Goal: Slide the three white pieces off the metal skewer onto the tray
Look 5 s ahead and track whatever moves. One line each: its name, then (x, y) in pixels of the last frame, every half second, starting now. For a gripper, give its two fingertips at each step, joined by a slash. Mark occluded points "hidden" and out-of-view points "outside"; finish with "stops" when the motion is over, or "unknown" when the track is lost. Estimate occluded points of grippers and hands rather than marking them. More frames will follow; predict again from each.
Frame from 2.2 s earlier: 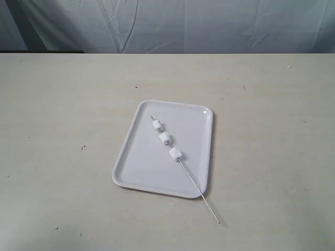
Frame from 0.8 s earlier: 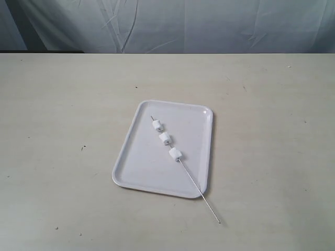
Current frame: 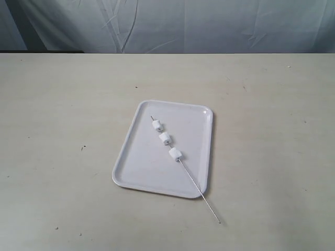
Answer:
metal skewer: (186, 169) (186, 169) (186, 169) (186, 169) (186, 169) (183, 171) (181, 172) (179, 155) (170, 144) (173, 136) (178, 132)
white marshmallow piece: (158, 125) (158, 125) (158, 125) (158, 125) (158, 125) (151, 128) (144, 131) (138, 114) (139, 97) (147, 89) (154, 84)
white marshmallow piece: (165, 138) (165, 138) (165, 138) (165, 138) (165, 138) (160, 140) (154, 142) (151, 127) (149, 112) (155, 103) (161, 99)
white marshmallow piece: (175, 154) (175, 154) (175, 154) (175, 154) (175, 154) (172, 155) (168, 157) (166, 142) (160, 128) (164, 120) (170, 115)
robot's left gripper: outside (18, 126)/(18, 126) (63, 131)/(63, 131) (73, 134)/(82, 132) (76, 129)/(85, 127) (76, 129)/(85, 127) (79, 120)/(87, 115) (90, 109)/(96, 100) (114, 119)/(123, 110) (120, 111)/(123, 106) (139, 132)/(145, 123)
robot's right gripper: outside (288, 124)/(288, 124) (244, 134)/(257, 134) (200, 164)/(210, 159) (187, 184)/(197, 177) (185, 188)/(193, 182) (187, 188)/(187, 187) (185, 166)/(185, 165) (178, 162)/(179, 161) (169, 149)/(170, 149) (181, 144)/(181, 144)

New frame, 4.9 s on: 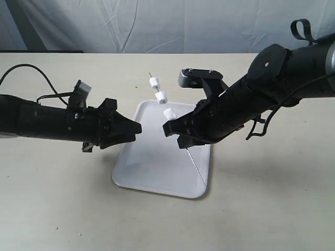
metal skewer: (178, 130) (177, 137) (172, 140) (168, 141) (165, 142) (165, 143) (165, 145) (174, 151) (196, 148) (192, 125) (184, 122)
white marshmallow piece: (154, 83) (153, 89) (148, 93) (143, 94) (139, 95) (138, 96) (136, 95) (134, 85) (144, 102) (168, 141) (171, 139)
white marshmallow piece: (161, 97) (160, 104) (155, 107) (151, 108) (147, 108) (146, 110) (145, 110) (152, 115) (172, 117) (175, 92) (170, 89)
white marshmallow piece: (170, 114) (169, 120) (163, 123) (159, 124) (156, 125) (155, 127) (155, 128) (163, 133) (184, 132) (183, 108) (176, 105)
robot's left gripper: (136, 137)/(142, 129) (140, 108)/(145, 99) (135, 104)/(142, 92) (134, 103)/(142, 91) (138, 103)/(144, 93) (139, 98)/(143, 90) (137, 96)/(141, 90) (133, 82)/(137, 76) (143, 92)/(148, 87) (152, 110)/(161, 101) (156, 91)/(164, 80)
robot's right gripper: (179, 145)/(179, 144) (180, 151)/(181, 151) (174, 153)/(175, 153) (170, 156)/(171, 156) (167, 156)/(168, 156) (167, 157)/(168, 157) (166, 159)/(167, 158) (168, 163)/(168, 162) (206, 158)/(206, 158) (192, 138)/(193, 138) (181, 135)/(182, 135)

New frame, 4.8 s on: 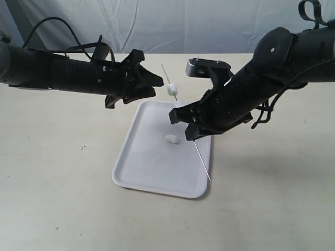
metal skewer: (186, 123) (181, 122) (176, 120) (172, 119) (172, 119) (173, 121) (181, 121) (189, 119) (188, 112) (175, 102) (173, 96)
white marshmallow piece: (172, 89) (167, 89) (163, 88) (159, 87) (159, 87) (153, 84) (148, 96) (147, 111) (160, 129) (162, 134) (162, 134)
white marshmallow piece: (178, 106) (173, 104) (168, 103) (164, 102) (164, 101) (163, 104) (172, 104) (181, 103) (180, 96) (170, 86) (168, 81)
robot's left gripper: (156, 92)/(164, 81) (156, 91)/(164, 79) (157, 90)/(164, 80) (159, 88)/(164, 80) (158, 88)/(163, 81) (153, 87)/(158, 80) (133, 66)/(140, 59) (147, 111)/(154, 106) (154, 105)/(166, 96) (161, 89)/(172, 78) (170, 88)/(180, 77)
robot's right gripper: (187, 136)/(188, 136) (179, 134)/(179, 134) (173, 133)/(174, 133) (171, 132)/(172, 132) (171, 132)/(172, 132) (171, 134)/(172, 134) (176, 147)/(177, 147) (191, 131)/(191, 131) (189, 127)/(190, 127) (172, 114)/(173, 114) (172, 108)/(173, 108)

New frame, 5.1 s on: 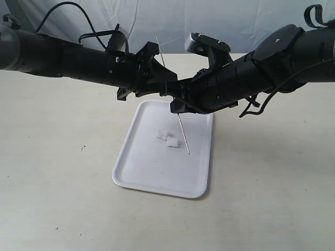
metal skewer: (173, 95) (172, 96) (171, 101) (177, 119) (196, 125) (219, 116) (222, 119) (212, 129) (202, 139) (198, 143) (198, 143)
white marshmallow piece: (168, 80) (167, 80) (161, 79) (155, 75) (150, 91) (146, 122) (149, 139) (157, 146) (164, 153) (167, 156) (167, 156)
robot's left gripper: (170, 87)/(179, 78) (169, 85)/(176, 77) (165, 81)/(172, 73) (155, 76)/(161, 69) (151, 74)/(157, 67) (159, 118)/(166, 116) (147, 139)/(155, 137) (144, 135)/(149, 135) (141, 132)/(141, 132) (111, 72)/(111, 72) (40, 28)/(40, 28)
robot's right gripper: (172, 108)/(173, 108) (172, 109)/(172, 109) (171, 113)/(171, 113) (173, 123)/(174, 123) (205, 164)/(206, 163) (238, 132)/(239, 131) (220, 136)/(221, 136) (198, 152)/(199, 151) (191, 142)/(200, 140) (207, 87)/(214, 83) (252, 59)/(262, 53)

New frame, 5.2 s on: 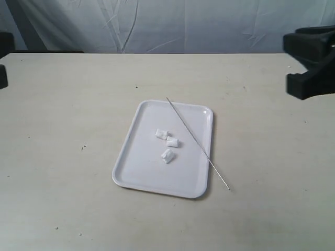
robot's left gripper: (9, 40)/(9, 40) outside outside outside outside outside outside outside outside stops
robot's right gripper: (289, 41)/(300, 36) outside outside outside outside outside outside outside stops

